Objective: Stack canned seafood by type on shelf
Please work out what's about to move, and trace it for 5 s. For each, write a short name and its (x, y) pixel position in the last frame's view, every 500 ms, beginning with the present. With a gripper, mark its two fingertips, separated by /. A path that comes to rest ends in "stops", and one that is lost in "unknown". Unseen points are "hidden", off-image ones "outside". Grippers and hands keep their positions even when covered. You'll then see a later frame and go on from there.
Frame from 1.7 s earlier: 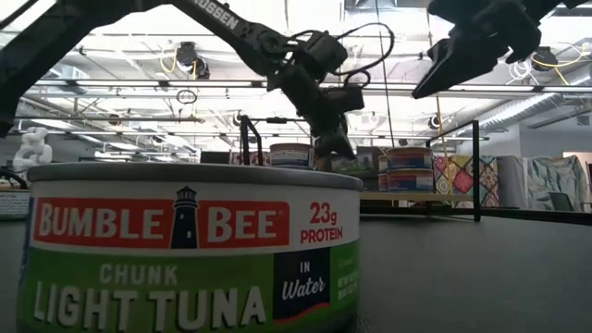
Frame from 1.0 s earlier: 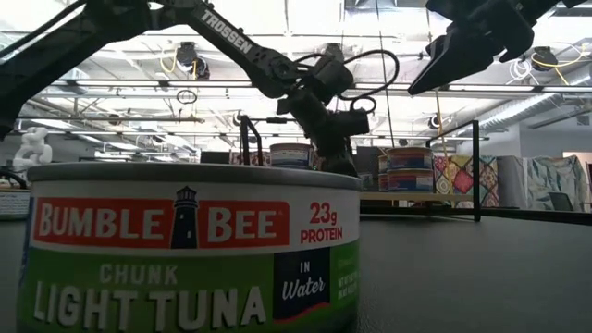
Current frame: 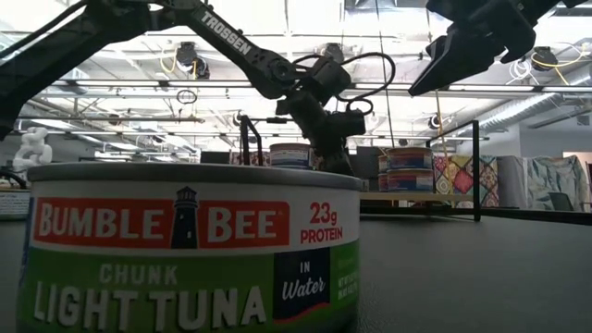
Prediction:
green tuna can: (191, 254) (191, 254) (191, 254) (191, 254) (191, 254) (191, 254) (191, 254) (188, 253) (180, 241) (211, 210) (285, 156)
left gripper: (355, 180)/(351, 171) (359, 102)/(353, 100) outside outside (213, 13)/(211, 19) (213, 26)/(210, 32) (213, 31)/(210, 36) (213, 31)/(210, 37) (213, 31)/(210, 37) (213, 32)/(210, 38) (211, 37)/(208, 43)
right gripper: (408, 92)/(412, 95) (408, 92)/(412, 95) (404, 82)/(407, 86) (388, 54)/(401, 58) (375, 54)/(413, 61) (363, 96)/(432, 128) (291, 144)/(354, 188) (293, 190)/(349, 232) (290, 189)/(309, 212) (265, 178)/(277, 193) (308, 135)/(315, 142)

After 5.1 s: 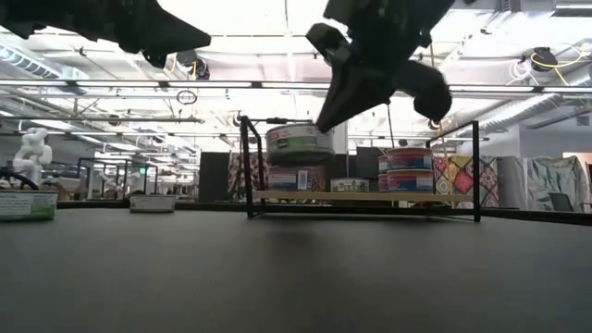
green tuna can: (300, 145) (337, 154) (344, 179) (343, 183) (346, 183) (349, 183) stops
left gripper: (211, 38)/(208, 43) (216, 48)/(213, 54) (216, 48)/(213, 54) (216, 50)/(214, 55) (218, 54)/(216, 59) (218, 54)/(216, 59) (218, 54)/(216, 59) (218, 54)/(215, 60) (166, 83)/(166, 86) (73, 139)/(82, 135) (13, 181)/(29, 173)
right gripper: (316, 126)/(323, 131) (347, 139)/(352, 143) (353, 150)/(357, 154) (351, 157)/(356, 162) (341, 168)/(349, 173) (348, 170)/(354, 175) (353, 170)/(358, 175) (344, 159)/(351, 163) (354, 151)/(361, 155) (369, 152)/(374, 157) (368, 156)/(374, 161)

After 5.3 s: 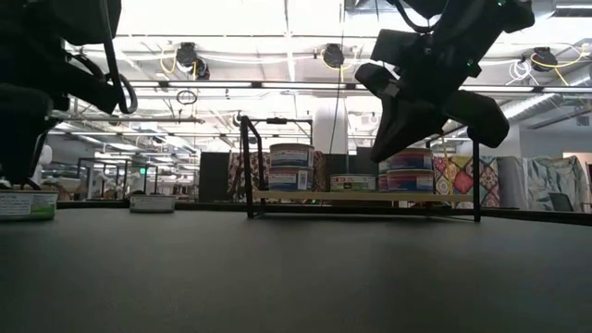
green tuna can: (17, 205) (17, 205) (11, 205) (52, 201) (142, 175) (244, 139) (333, 115) (359, 136) (353, 153) (351, 161) (351, 162)
left gripper: (15, 184)/(31, 178) (7, 204)/(20, 189) (3, 203)/(13, 191) (39, 192)/(48, 185) (130, 160)/(136, 157) (232, 126)/(237, 122) (322, 104)/(324, 99) (351, 130)/(353, 126) (347, 149)/(348, 144) (345, 157)/(347, 153) (345, 159)/(347, 154)
right gripper: (370, 157)/(376, 163) (370, 157)/(376, 163) (370, 157)/(376, 163) (388, 162)/(394, 167) (404, 144)/(410, 148) (429, 136)/(435, 140) (448, 129)/(454, 133) (447, 124)/(452, 129) (443, 121)/(448, 126) (440, 121)/(445, 126) (435, 121)/(440, 126)

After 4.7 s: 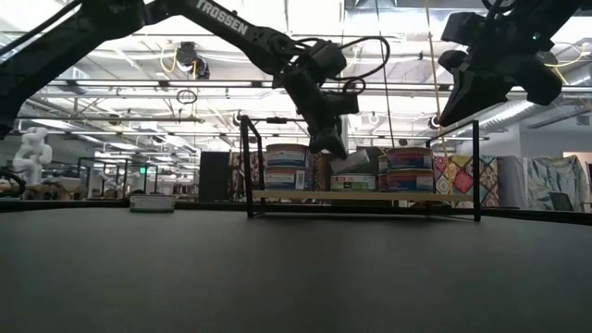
left gripper: (345, 158)/(347, 154) (345, 159)/(347, 154) (343, 160)/(345, 155) (342, 162)/(343, 157) (345, 158)/(344, 153) (340, 120)/(337, 117) (294, 73)/(291, 70) (254, 83)/(253, 80) (232, 115)/(233, 111) (228, 121)/(229, 117) (228, 121)/(230, 117)
right gripper: (438, 122)/(444, 127) (433, 120)/(438, 125) (433, 120)/(438, 125) (433, 120)/(438, 125) (433, 121)/(438, 125) (424, 115)/(429, 119) (375, 122)/(379, 126) (344, 141)/(348, 145) (337, 159)/(341, 162) (343, 171)/(347, 174) (346, 166)/(351, 169)

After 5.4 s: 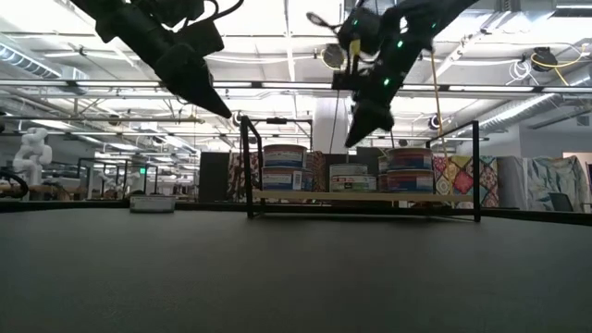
green tuna can: hidden hidden hidden hidden hidden hidden hidden (14, 180) (268, 156) (282, 201) (289, 212)
left gripper: (229, 118)/(231, 115) (145, 100)/(178, 82) (54, 132)/(109, 120) outside outside outside outside (51, 157)/(79, 144) (233, 145)/(256, 136) (254, 183)/(260, 179) (255, 187)/(263, 182)
right gripper: (345, 144)/(349, 147) (364, 112)/(369, 116) (367, 98)/(372, 103) (368, 96)/(374, 102) (369, 97)/(376, 103) (373, 100)/(380, 106) (379, 106)/(385, 112) (386, 112)/(391, 117) (395, 119)/(402, 125) stops

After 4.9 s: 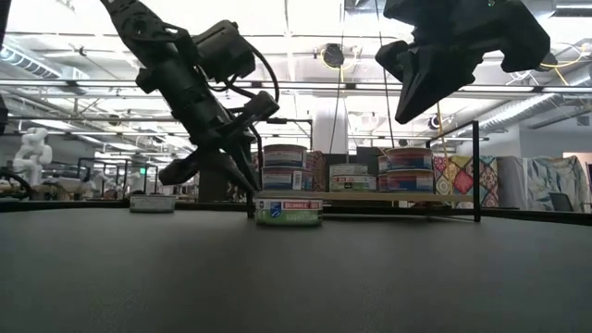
green tuna can: (289, 212) (290, 213) (290, 213) (290, 213) (290, 213) (290, 213) (290, 213) (290, 213) (290, 213) (289, 212) (331, 164)
left gripper: (253, 194)/(260, 191) (263, 160)/(273, 150) (276, 134)/(285, 128) (291, 135)/(301, 126) (294, 154)/(305, 140) (288, 177)/(301, 159) (283, 200)/(297, 177) (278, 211)/(292, 187) (273, 213)/(281, 194) (276, 205)/(281, 197) (322, 153)/(327, 146)
right gripper: (395, 119)/(402, 125) (395, 119)/(402, 125) (395, 119)/(402, 125) (402, 107)/(408, 114) (408, 105)/(414, 113) (414, 113)/(420, 120) (419, 120)/(425, 127) (421, 123)/(427, 130) (421, 123)/(427, 130) (423, 127)/(430, 133) (427, 133)/(434, 138)

